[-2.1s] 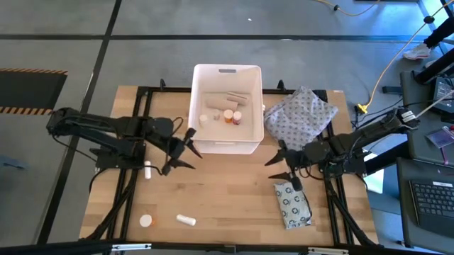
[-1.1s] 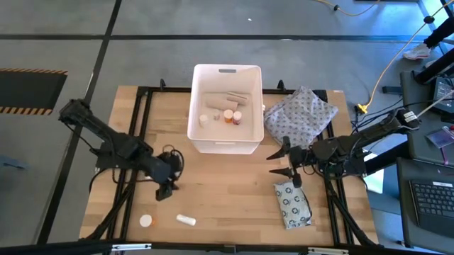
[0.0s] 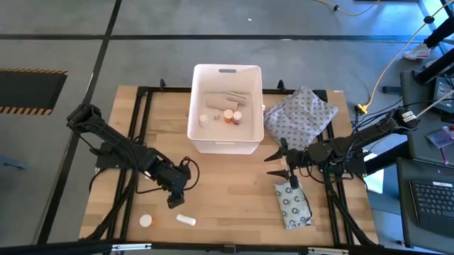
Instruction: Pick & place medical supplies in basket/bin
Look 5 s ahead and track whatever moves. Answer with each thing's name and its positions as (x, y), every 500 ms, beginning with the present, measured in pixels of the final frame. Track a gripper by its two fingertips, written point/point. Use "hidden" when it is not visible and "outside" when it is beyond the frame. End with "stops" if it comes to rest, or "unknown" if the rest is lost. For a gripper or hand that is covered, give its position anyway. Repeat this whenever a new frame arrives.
robot's left gripper: (180, 188)/(183, 198) (185, 185)/(188, 197) (187, 183)/(188, 196) (170, 190)/(172, 204) (150, 202)/(160, 212) (138, 217)/(150, 224) (141, 216)/(153, 223) stops

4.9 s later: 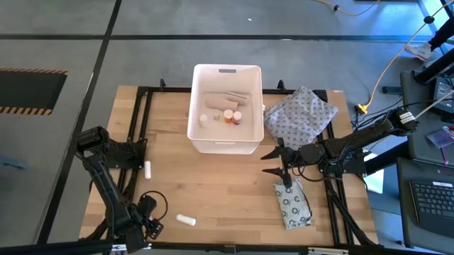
orange pill bottle with white cap: hidden hidden hidden (188, 179) hidden hidden hidden hidden hidden hidden (219, 125)
robot's left gripper: (142, 216)/(153, 224) (141, 217)/(151, 225) (142, 218)/(149, 224) (166, 201)/(171, 209) (209, 153)/(210, 163) (220, 117)/(221, 127) (219, 111)/(220, 119) (219, 117)/(220, 125) (218, 116)/(219, 124) (218, 116)/(219, 124) (220, 106)/(222, 115)

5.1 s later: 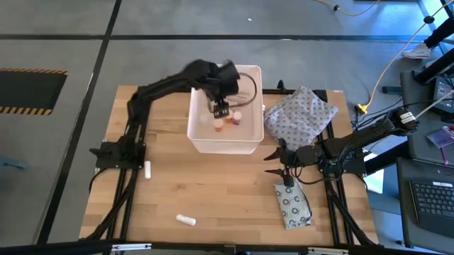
orange pill bottle with white cap: (219, 125) (219, 125) (219, 125) (219, 125) (219, 125) (218, 125) (216, 126) (209, 128) (204, 129) stops
white medicine bottle: (261, 110) (261, 110) (261, 110) (261, 110) (261, 110) hidden hidden (257, 145) (255, 148) (253, 154) (254, 154)
white plastic bin: (226, 109) (226, 109) (226, 109) (226, 109) (226, 109) (226, 109) (224, 110) (217, 113) (211, 115) stops
robot's left gripper: (223, 100)/(225, 109) (217, 85)/(220, 95) (200, 98)/(203, 108) (193, 109)/(196, 117) stops
robot's right gripper: (265, 171)/(264, 160) (268, 161)/(270, 151) (271, 134)/(277, 125) (279, 104)/(286, 96) (268, 98)/(274, 91) (264, 101)/(269, 94) (262, 112)/(266, 105) (257, 127)/(259, 119) (256, 142)/(257, 134) (252, 140)/(255, 132) (252, 151)/(259, 143)

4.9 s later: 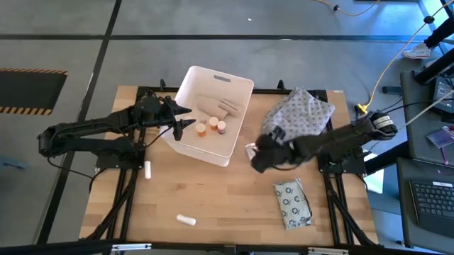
robot's left gripper: (192, 111)/(196, 120) (192, 111)/(195, 120) (192, 111)/(195, 120) (192, 111)/(195, 120) (192, 111)/(195, 120) (192, 111)/(195, 120) (192, 111)/(195, 120) (192, 111)/(195, 120) (192, 111)/(195, 120) (189, 105)/(191, 114) (151, 94)/(159, 98)
robot's right gripper: (252, 148)/(258, 139) (253, 166)/(260, 158) (259, 161)/(267, 155) (261, 162)/(269, 156) (261, 162)/(269, 157) (259, 164)/(270, 155) (259, 163)/(270, 154) (260, 160)/(269, 153) (262, 159)/(268, 154) (259, 161)/(265, 154) (260, 167)/(265, 159)

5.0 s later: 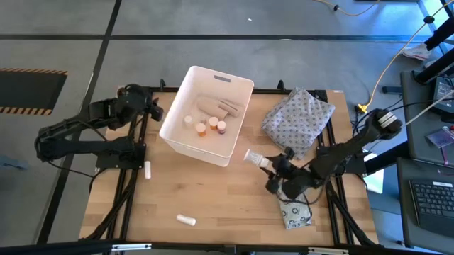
orange pill bottle with white cap: (201, 130) (206, 127) (214, 127) (218, 127) stops
white medicine bottle: (257, 159) (260, 149) (262, 130) (253, 114) (238, 116) (234, 118) (235, 120) (236, 122) (237, 122) (241, 127) (245, 135)
white plastic bin: (209, 116) (214, 113) (223, 112) (226, 112) stops
robot's left gripper: (151, 94)/(159, 98) (159, 121)/(165, 125) (181, 128)/(185, 133) (186, 128)/(190, 134) (181, 120)/(185, 126) stops
robot's right gripper: (260, 167)/(265, 159) (266, 160)/(269, 150) (269, 136)/(273, 125) (260, 122)/(264, 112) (248, 122)/(252, 115) (236, 118)/(242, 115) (234, 122)/(242, 121) (233, 125)/(242, 124) (235, 124)/(243, 123) (233, 125)/(245, 123) (231, 122)/(243, 119)

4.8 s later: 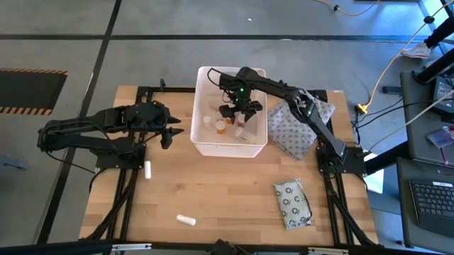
robot's left gripper: (181, 122)/(184, 130) (182, 116)/(184, 124) (181, 114)/(184, 122) (182, 113)/(185, 120) (184, 116)/(187, 123) (165, 125)/(170, 131) (146, 149)/(154, 153) (145, 161)/(153, 166) (148, 164)/(155, 169) (145, 165)/(152, 170) (147, 169)/(150, 171)
robot's right gripper: (233, 125)/(245, 123) (230, 112)/(240, 105) (241, 156)/(243, 139) (250, 188)/(253, 170) (266, 202)/(262, 185) (273, 195)/(268, 179) stops

